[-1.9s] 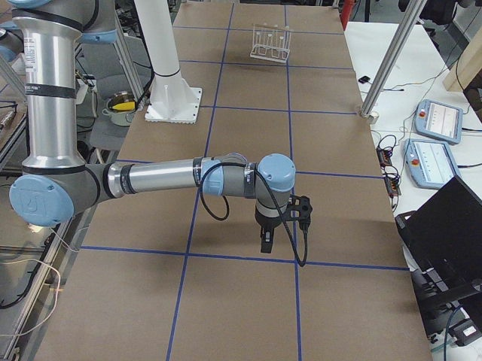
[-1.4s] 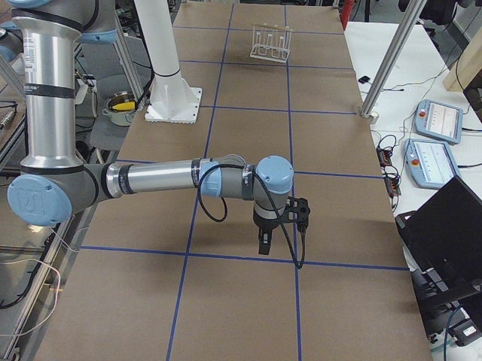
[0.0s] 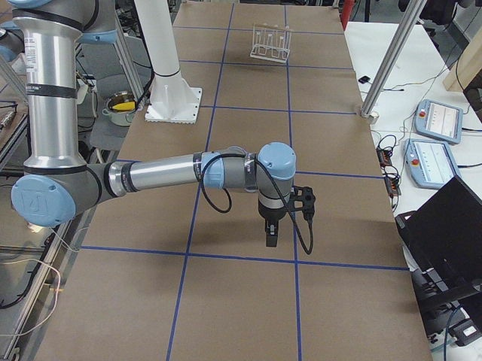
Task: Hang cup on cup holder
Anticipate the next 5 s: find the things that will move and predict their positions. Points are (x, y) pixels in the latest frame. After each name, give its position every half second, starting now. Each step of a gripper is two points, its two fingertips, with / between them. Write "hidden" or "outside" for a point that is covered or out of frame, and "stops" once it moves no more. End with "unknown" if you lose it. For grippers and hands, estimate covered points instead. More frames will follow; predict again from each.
light blue cup: (252, 179) (252, 179) (252, 179) (252, 179) (252, 179) (251, 179) (251, 179) (252, 176) (253, 166) hidden hidden
robot's left gripper: outside outside outside outside outside/(280, 0) outside/(280, 0) outside/(280, 1) outside/(281, 0) outside/(281, 0) outside (299, 4)/(299, 8)
robot's right gripper: (270, 217)/(271, 243) (271, 212)/(271, 239) (272, 189)/(275, 214) (271, 168)/(273, 189) (264, 164)/(265, 184) (256, 169)/(257, 188) (253, 171)/(254, 190) (252, 176)/(253, 187) (255, 173)/(255, 173) (265, 147)/(265, 148) (280, 109)/(280, 110)

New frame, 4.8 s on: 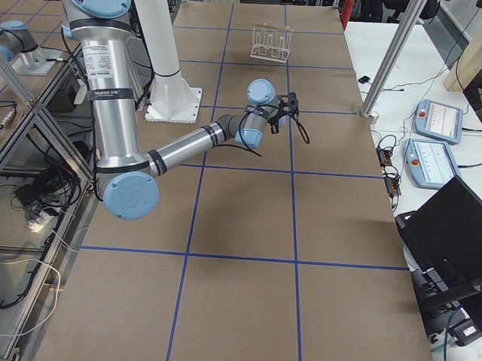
light blue cup: hidden hidden (271, 56) (259, 35) (252, 28) (245, 22) (244, 20) (243, 19) (242, 16) (248, 16) (263, 17)
robot's left gripper: outside/(295, 5) (300, 7)/(300, 7) (294, 8)/outside (280, 16)/outside (268, 24)/(272, 3) (260, 29)/(264, 8) (253, 30)/(258, 9) (250, 27)/(255, 5) (247, 24)/(251, 8) (243, 21)/(246, 6) (262, 20)/(265, 6)
robot's right gripper: (276, 123)/(276, 124) (279, 91)/(279, 92) (269, 67)/(269, 68) (257, 44)/(257, 45) (250, 37)/(250, 38) (245, 32)/(245, 33) (244, 31)/(244, 32) (244, 31)/(244, 32) (244, 27)/(245, 32) (247, 20)/(249, 42) (278, 45)/(280, 69)

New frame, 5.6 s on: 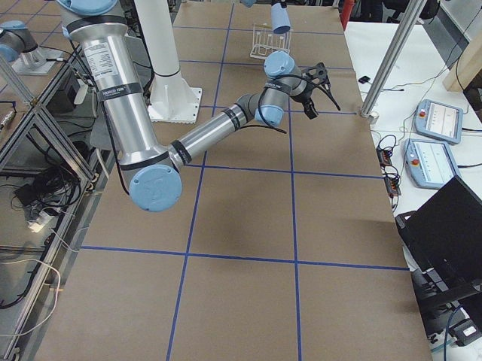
light blue cup: (280, 18) (282, 17) (284, 16) (285, 17) (285, 20) (284, 24) (283, 28) (283, 31) (281, 40) (279, 47) (279, 47)
robot's left gripper: (282, 18)/(285, 9) (290, 12)/(293, 9) (290, 10)/(292, 10) (289, 8)/(290, 11) (289, 13)/(289, 17) (290, 17)/(290, 22) (289, 22)/(289, 27) (287, 26)/(287, 31) (291, 22)/(290, 29) (291, 16)/(290, 25) (288, 4)/(286, 13)
robot's right gripper: (310, 94)/(316, 114) (313, 136)/(321, 154) (300, 168)/(307, 187) (289, 188)/(292, 210) (290, 198)/(292, 221) (291, 198)/(293, 221) (291, 198)/(293, 221) (291, 197)/(293, 220) (291, 196)/(294, 219) (291, 197)/(293, 220) (287, 203)/(288, 227)

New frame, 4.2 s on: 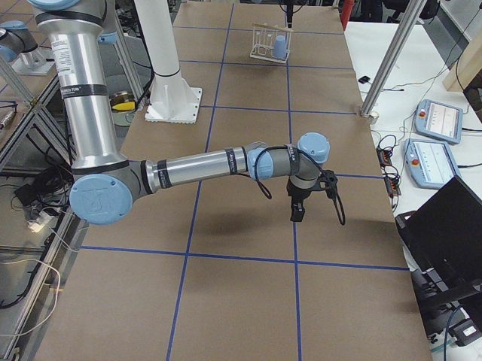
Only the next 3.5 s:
robot's left gripper: (291, 19)/(290, 28) (290, 11)/(289, 20) outside/(285, 4) outside outside stops
robot's right gripper: (291, 197)/(293, 219) (289, 200)/(291, 223) (285, 207)/(286, 231) (280, 215)/(278, 239) (276, 217)/(274, 242) stops

